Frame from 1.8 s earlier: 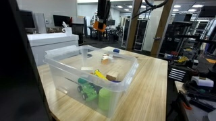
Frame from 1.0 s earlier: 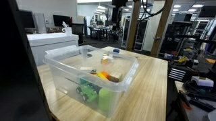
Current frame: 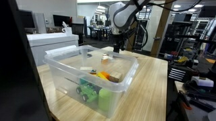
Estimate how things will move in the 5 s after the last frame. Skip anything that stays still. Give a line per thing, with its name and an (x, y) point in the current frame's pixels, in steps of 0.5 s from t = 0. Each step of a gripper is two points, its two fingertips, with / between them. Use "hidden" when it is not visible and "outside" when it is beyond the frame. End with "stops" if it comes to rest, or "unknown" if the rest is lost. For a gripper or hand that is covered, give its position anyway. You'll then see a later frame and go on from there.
gripper: (123, 51)/(118, 56) (120, 53)/(116, 58) (119, 52)/(114, 56) (121, 53)/(115, 56) (116, 49)/(110, 52) (114, 52)/(108, 56) (111, 55)/(105, 59) (114, 53)/(108, 56) (116, 51)/(110, 54) (120, 55)/(114, 59) (117, 59)/(111, 62)

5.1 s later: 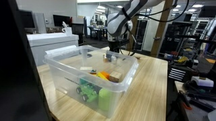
white plastic toy piece: (112, 58) (111, 57) (111, 57) (111, 57) (111, 57) (111, 57) (110, 57) (107, 50) (103, 41) (91, 34) (82, 37)
white block: (105, 56) (104, 56) (104, 56) (104, 56) (104, 56) (104, 56) (103, 56) (102, 56) (100, 55) stops
gripper: (116, 58)/(110, 62) (115, 56)/(111, 58) (106, 43)/(106, 43) (111, 45)/(108, 46) (118, 52)/(112, 55) (117, 56)/(111, 60) (115, 55)/(110, 59) (112, 57)/(111, 58) (109, 49)/(108, 50) (92, 32)/(90, 33) (81, 39)/(79, 39)

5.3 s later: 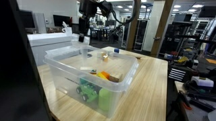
white plastic toy piece: (81, 41) (86, 62) (87, 70) stops
yellow and grey toy block: (105, 58) (105, 58) (105, 58) (105, 58) (104, 58) (101, 53) (97, 47) (80, 32) (80, 44) (85, 61) (86, 65)
gripper: (82, 42)/(81, 42) (91, 43)/(91, 43) (101, 40)/(99, 42) (107, 51)/(104, 54) (105, 56)/(103, 60) (105, 59)/(103, 61) (96, 48)/(94, 49) (76, 32)/(74, 31) (84, 39)/(83, 38) (94, 36)/(91, 36) (102, 46)/(98, 49)

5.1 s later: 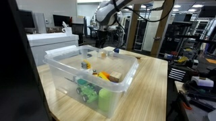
yellow and grey toy block: (86, 65) (86, 65) (86, 65) (86, 65) (86, 65) (89, 65) (91, 65) stops
white block: (99, 55) (99, 55) (98, 54) (82, 36) (84, 45) (85, 60) (84, 69) stops
yellow block: (103, 54) (103, 54) (103, 54) (102, 54) (102, 54) (102, 54) (102, 54) (102, 54) (103, 54) (97, 48) (96, 52)
gripper: (102, 48)/(98, 51) (100, 53)/(98, 56) (100, 52)/(97, 54) (83, 34)/(80, 35) (77, 28)/(74, 26) (89, 34)/(87, 31) (100, 41)/(96, 43) (104, 51)/(100, 55) (102, 54)/(99, 57) (100, 51)/(98, 52) (80, 37)/(77, 37)

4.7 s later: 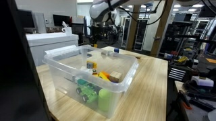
yellow block: (95, 46) (97, 54) (98, 63) (100, 71) (100, 71) (100, 71) (100, 71) (100, 71) (100, 71) (100, 72) (101, 73)
small tan block: (104, 53) (104, 53) (104, 53) (104, 53) (104, 53) (104, 53) (104, 53) (102, 50) (90, 38) (92, 55) (95, 71)
gripper: (95, 46)/(93, 48) (75, 32)/(71, 32) (94, 33)/(93, 30) (102, 38)/(97, 39) (110, 45)/(104, 49) (111, 50)/(105, 54) (108, 51)/(103, 55) (106, 50)/(103, 53) (89, 34)/(85, 35) (81, 25)/(76, 22) (99, 32)/(97, 27)

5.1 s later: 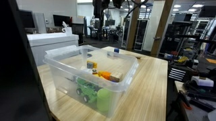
gripper: (100, 33)/(97, 30) (106, 40)/(102, 42) (115, 49)/(110, 52) (117, 53)/(113, 56) (114, 53)/(112, 54) (103, 39)/(103, 39) (110, 43)/(107, 45) (114, 48)/(109, 52) (110, 51)/(105, 55) (110, 49)/(105, 54) (112, 49)/(110, 53)

